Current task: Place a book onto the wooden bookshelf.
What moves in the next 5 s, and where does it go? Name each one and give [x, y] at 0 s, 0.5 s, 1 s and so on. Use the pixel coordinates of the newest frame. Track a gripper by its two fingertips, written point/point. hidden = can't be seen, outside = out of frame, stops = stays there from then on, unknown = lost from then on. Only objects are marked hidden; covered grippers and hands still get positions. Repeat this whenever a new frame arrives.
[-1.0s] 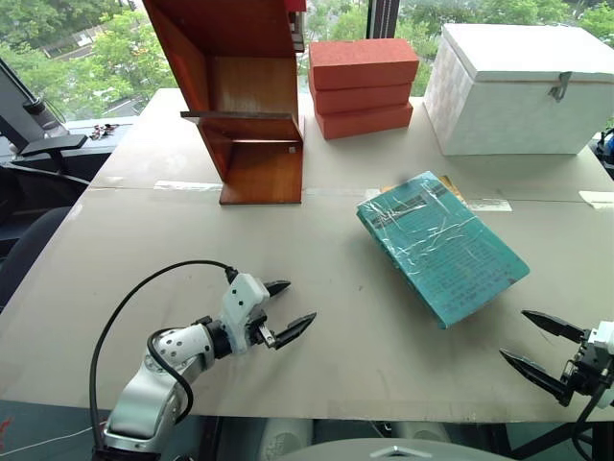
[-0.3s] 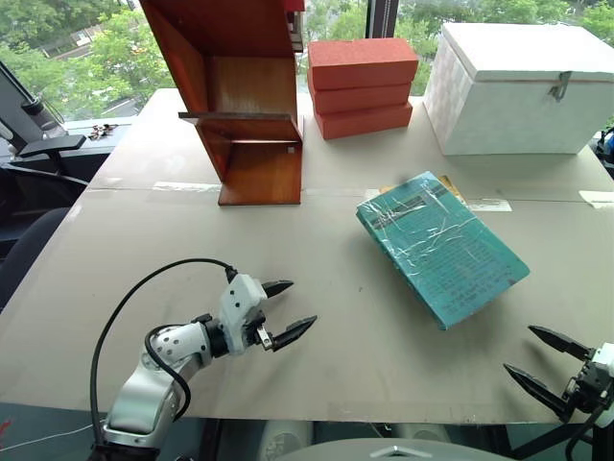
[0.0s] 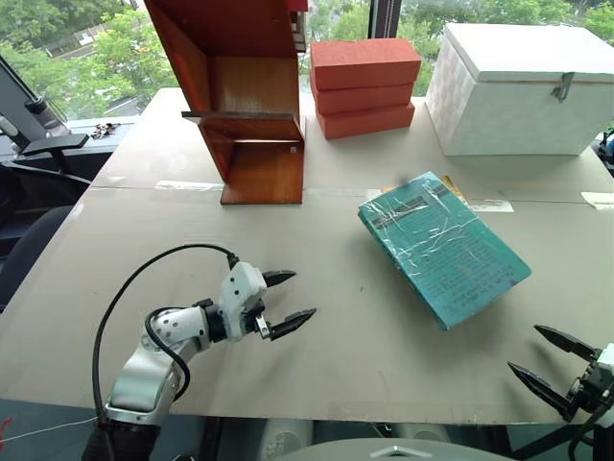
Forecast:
teal plastic-wrapped book: [440, 246] [440, 246] [440, 246] [436, 249] [431, 252] [427, 251] [425, 234] [418, 136] [432, 31] [322, 72] [261, 87]
yellow illustrated book: [444, 233] [444, 233] [444, 233] [444, 233] [444, 233] [444, 233] [440, 225] [419, 185] [405, 164] stops
left gripper: [296, 273]/[317, 308] [318, 260]/[329, 304] [309, 223]/[312, 275] [298, 230]/[304, 279] [314, 236]/[327, 270] [391, 276]/[400, 271] [396, 254]/[402, 245] [383, 178]/[384, 167] [373, 75]/[368, 68] [285, 72]/[281, 80] [240, 92]/[240, 102]
right gripper: [533, 326]/[508, 362] [602, 268]/[558, 285] [554, 228]/[550, 230] [509, 255]/[507, 257] [508, 256]/[504, 260] [547, 284]/[518, 326] [553, 294]/[522, 338] [550, 241]/[524, 285] [546, 180]/[525, 218] [544, 127]/[529, 159] [529, 127]/[517, 155]

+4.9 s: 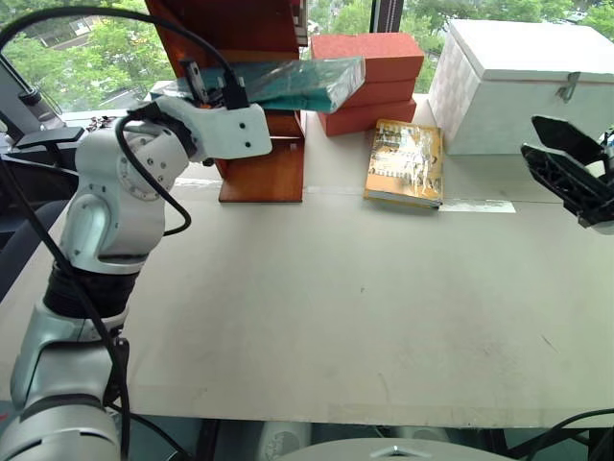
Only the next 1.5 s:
teal plastic-wrapped book: [261, 85] [262, 92] [263, 99] [264, 103]
left gripper: [240, 82]/[237, 90] [241, 134]/[254, 150] [241, 187]/[270, 211] [271, 253]/[303, 280]
right gripper: [532, 117]/[521, 145] [517, 164]/[500, 195] [501, 211]/[480, 245] [485, 264]/[459, 298]

